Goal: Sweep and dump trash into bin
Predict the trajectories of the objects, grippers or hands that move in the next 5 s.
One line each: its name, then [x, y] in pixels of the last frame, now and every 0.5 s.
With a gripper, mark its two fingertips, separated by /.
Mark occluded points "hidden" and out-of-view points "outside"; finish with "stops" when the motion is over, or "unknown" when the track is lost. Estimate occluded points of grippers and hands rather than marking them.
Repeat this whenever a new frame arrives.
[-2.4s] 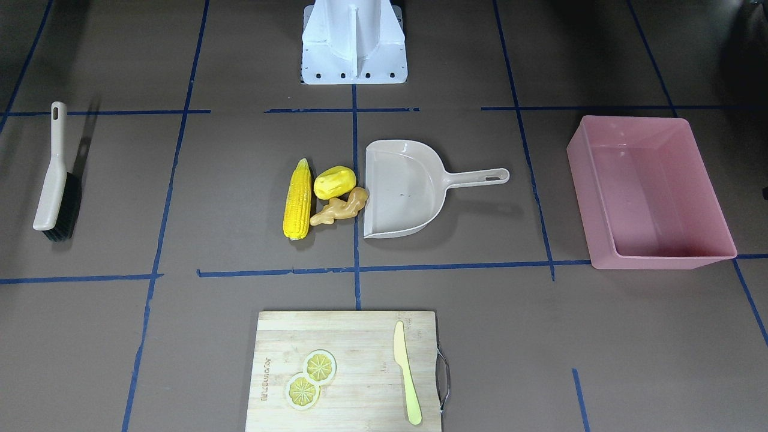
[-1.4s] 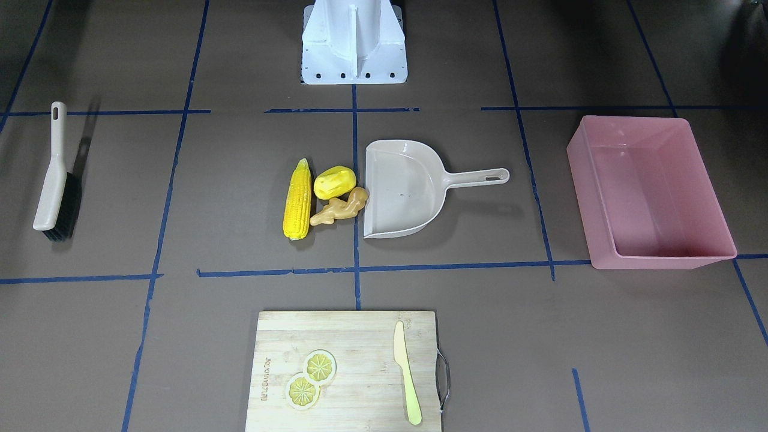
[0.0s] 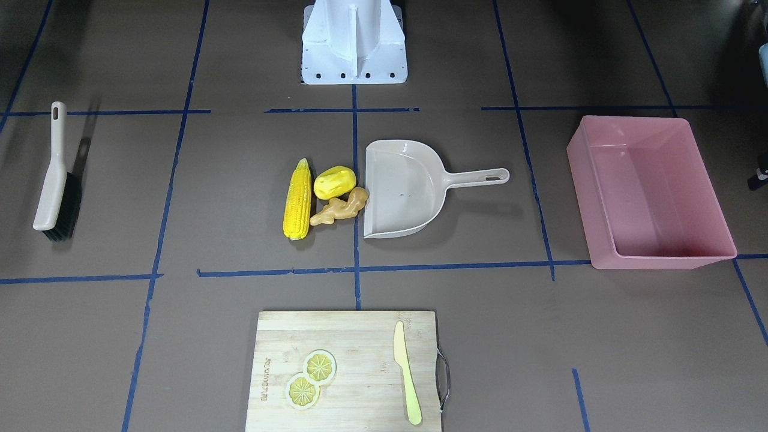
white hand brush with black bristles: [55, 184] [55, 184] [55, 184] [55, 184] [55, 184] [58, 183] [68, 180] [77, 177] [102, 175] [132, 176] [142, 181]
robot's left gripper: outside/[754, 185] [705, 210]/[662, 185] [600, 211]/[565, 177] [549, 223]/[515, 189] [532, 219]/[499, 185] [530, 218]/[497, 182] [530, 217]/[497, 182] [526, 216]/[496, 180] [512, 215]/[496, 175] [498, 210]/[487, 170] [500, 200]/[494, 162]
robot's right gripper: outside outside outside [35, 140]/outside [54, 140]/[11, 142] [78, 143]/[37, 146] [87, 147]/[54, 151] [82, 143]/[71, 145] [119, 139]/[108, 142] [152, 140]/[141, 143] [165, 145]/[154, 148]

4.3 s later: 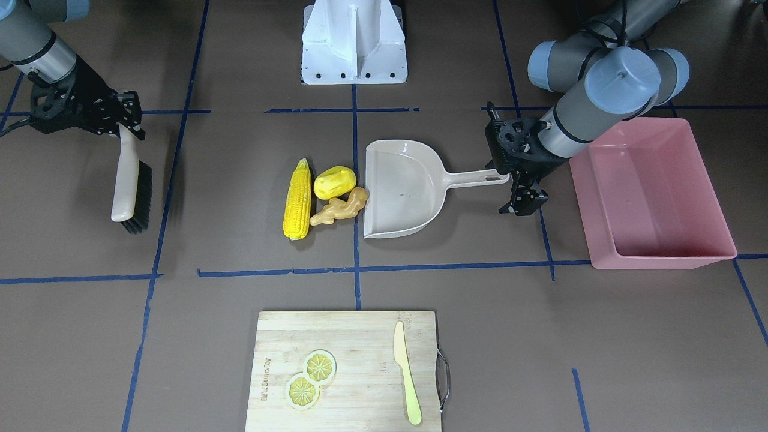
white hand brush with black bristles: [128, 174] [138, 179] [148, 184] [149, 184] [150, 184] [156, 181] [164, 178] [172, 176] [179, 173] [202, 171] [227, 169]
robot's left gripper: [502, 211]/[490, 170] [500, 205]/[492, 166] [494, 196]/[490, 159] [478, 187]/[475, 152] [471, 188]/[469, 154] [471, 195]/[469, 161] [471, 207]/[469, 175] [472, 204]/[471, 185] [475, 205]/[474, 192] stops
robot's right gripper: [144, 139]/[133, 142] [163, 143]/[151, 146] [165, 146]/[154, 149] [165, 146]/[154, 149] [167, 146]/[155, 149] [172, 146]/[161, 149] [179, 144]/[168, 146] [182, 143]/[171, 146] [193, 141]/[182, 143] [214, 137]/[203, 139] [241, 136]/[230, 138]

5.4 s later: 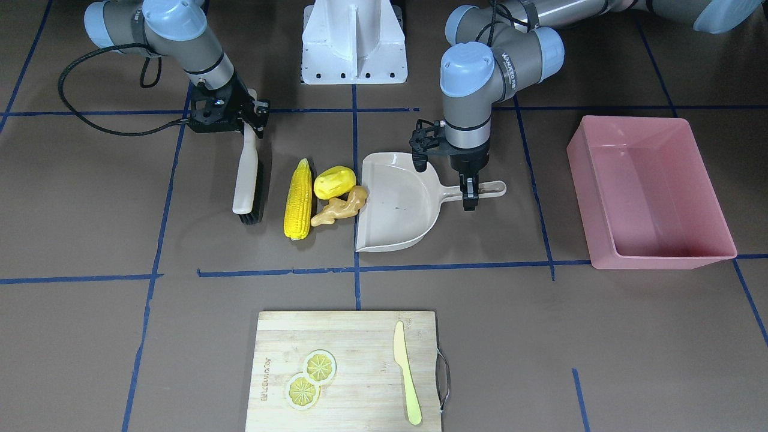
white hand brush with black bristles: [248, 167] [273, 172] [293, 175] [300, 173] [289, 169] [233, 170] [177, 170] [122, 171] [118, 176] stops
white dustpan: [408, 199] [394, 197] [375, 195] [351, 195] [344, 196] [373, 192] [402, 188] [433, 184] [544, 190] [619, 196] [691, 201]
yellow corn cob: [298, 200] [305, 201] [314, 202] [325, 202] [328, 202] [357, 198] [386, 194] [417, 190] [531, 198] [604, 204] [673, 210]
yellow potato: [335, 182] [333, 177] [334, 171] [343, 170] [349, 176] [375, 169] [402, 162] [430, 156] [536, 160] [611, 167] [682, 173]
tan ginger root: [341, 208] [343, 203] [349, 200] [359, 201] [361, 207] [392, 202] [423, 198] [456, 193] [569, 199] hidden hidden
robot's left gripper: [470, 209]/[469, 198] [458, 209]/[457, 197] [436, 199]/[435, 187] [412, 202]/[410, 191] [403, 205]/[401, 194] [400, 203]/[398, 192] [431, 196]/[426, 184] [505, 186]/[498, 173] [615, 188]/[605, 174] [722, 184]/[710, 170] outside
robot's right gripper: [262, 137]/[252, 137] [285, 141]/[275, 142] [306, 143]/[296, 144] [317, 143]/[307, 144] [307, 132]/[296, 133] [270, 119]/[258, 119] [197, 122]/[185, 122] [153, 128]/[140, 128] [147, 135]/[133, 135] stops

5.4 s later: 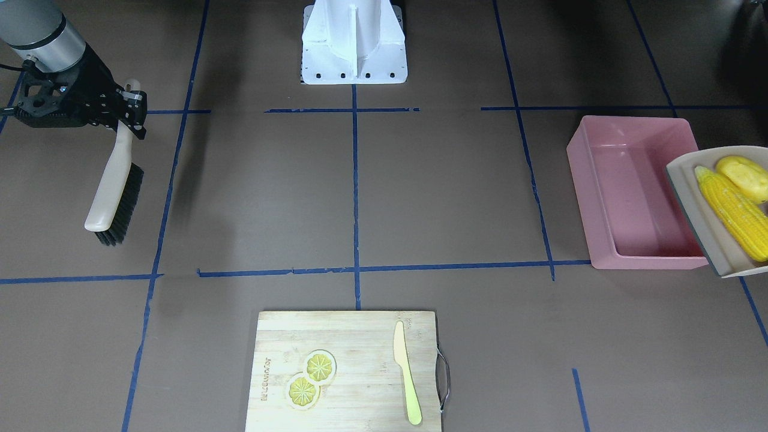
white hand brush with black bristles: [118, 179] [118, 180] [119, 181] [118, 181] [116, 180] [117, 181] [118, 181] [118, 181] [118, 181] [107, 178] [95, 175]
white dustpan: [754, 206] [758, 202] [763, 198] [709, 196] [595, 197] [505, 183] [425, 170] [416, 170] [409, 171] stops
yellow corn cob: [734, 215] [686, 214] [637, 214] [612, 214] hidden hidden [612, 214] stops
yellow potato: [745, 179] [709, 182] [673, 185] [655, 188] stops
robot's left gripper: outside outside outside outside [662, 207]/[655, 193] [519, 192]/[517, 179] [481, 182]/[481, 170] [472, 178]/[470, 167] [464, 180]/[463, 169] [468, 185]/[467, 171] [497, 188]/[492, 158]
robot's right gripper: [146, 138]/[133, 138] [145, 140]/[132, 140] [146, 141]/[133, 141] [146, 139]/[133, 139] [144, 139]/[131, 140] [144, 140]/[131, 140] [145, 141]/[132, 141] [145, 141]/[132, 141] [144, 141]/[131, 142] [145, 141]/[131, 141] [122, 137]/[109, 137]

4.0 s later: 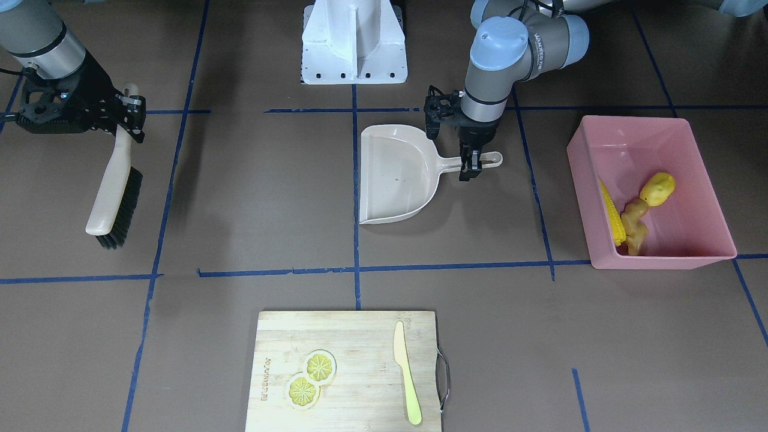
white hand brush with black bristles: [118, 181] [106, 178] [94, 175] [73, 174] [53, 172] stops
robot's left gripper: [464, 180]/[463, 169] [469, 187]/[468, 170] [505, 187]/[499, 157] [588, 186]/[569, 155] [622, 196]/[599, 164] [627, 199]/[604, 167] [627, 199]/[604, 168] [691, 207]/[656, 175] outside/[738, 179] outside outside
robot's right gripper: [144, 141]/[131, 142] [144, 141]/[131, 141] [119, 136]/[106, 136] [88, 134]/[76, 135] [73, 134]/[62, 135] [69, 137]/[58, 138] [72, 136]/[55, 137] [78, 133]/[38, 136] [39, 133]/[1, 136] outside outside

